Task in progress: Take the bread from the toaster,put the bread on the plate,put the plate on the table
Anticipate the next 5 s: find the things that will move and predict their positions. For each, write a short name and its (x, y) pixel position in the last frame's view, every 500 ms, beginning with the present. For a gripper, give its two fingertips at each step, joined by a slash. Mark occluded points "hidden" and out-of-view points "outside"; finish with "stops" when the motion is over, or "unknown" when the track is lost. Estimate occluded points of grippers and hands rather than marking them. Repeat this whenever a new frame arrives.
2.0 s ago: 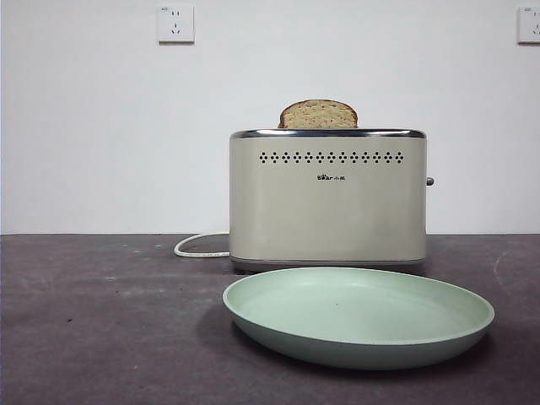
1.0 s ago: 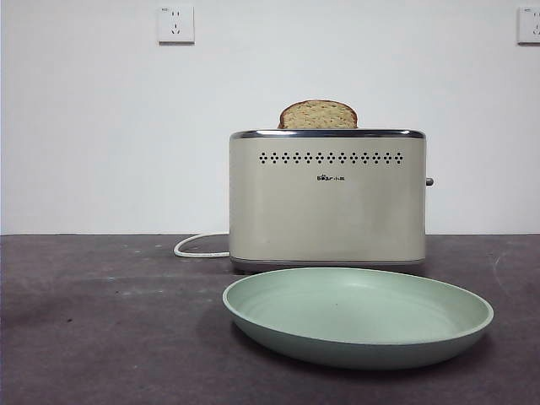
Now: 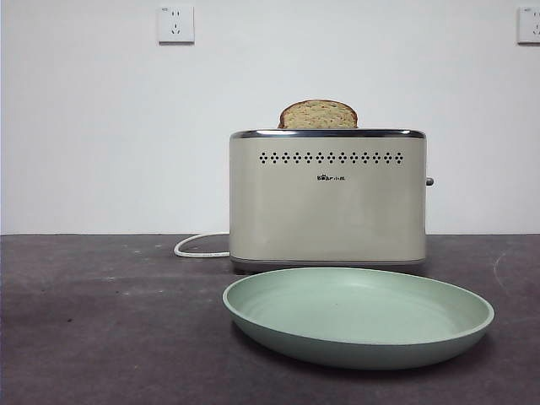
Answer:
slice of bread: (319, 156) (319, 156) (319, 156) (319, 156) (319, 156) (319, 156) (318, 155) (318, 153) (322, 143) (325, 118) (315, 36)
left gripper: outside outside outside outside outside (291, 47)/(252, 74) (309, 98)/(270, 114) (317, 113)/(286, 121) (306, 110)/(301, 108) (306, 85)/(301, 83) outside

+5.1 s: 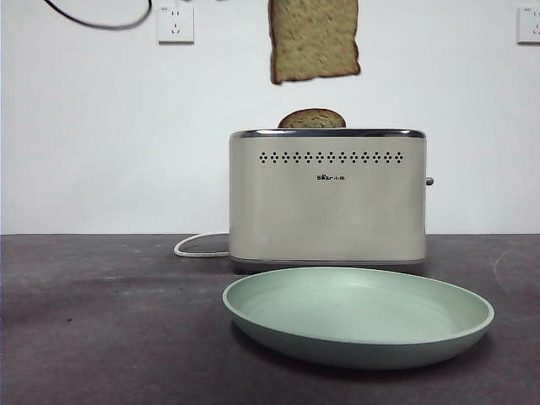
slice of bread: (314, 24) hidden hidden hidden hidden hidden hidden hidden (224, 55) (216, 95) (230, 99)
pale green plate: (359, 316) (359, 316) (359, 316) (359, 316) (359, 316) (358, 317) (340, 255) (302, 114) (254, 95) (247, 115) (269, 113)
left gripper: outside outside outside outside outside outside outside outside (224, 1)/(204, 13) (222, 48)/(187, 70) (240, 0)/(171, 65)
right gripper: outside (497, 55)/(538, 106) (446, 175)/(529, 224) (420, 241)/(495, 279) (418, 273)/(477, 298) (430, 293)/(469, 305) (432, 245)/(439, 247) (407, 123)/(414, 126) (372, 93)/(378, 97) (364, 93)/(371, 96) (381, 103)/(388, 105)

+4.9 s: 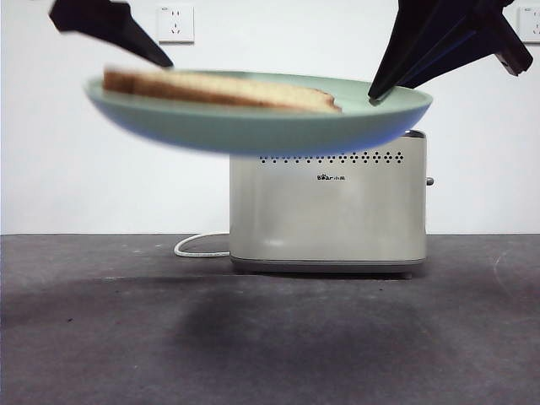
slice of bread: (218, 96) (276, 111) (297, 231) (307, 292) (308, 303) stops
pale green plate: (258, 111) (309, 124) (322, 237) (330, 298) (330, 311) stops
right gripper: (374, 101)/(381, 104) (408, 112)/(415, 113) (414, 211)/(420, 213) (418, 275)/(425, 276) (401, 227)/(451, 247) outside outside outside outside outside outside

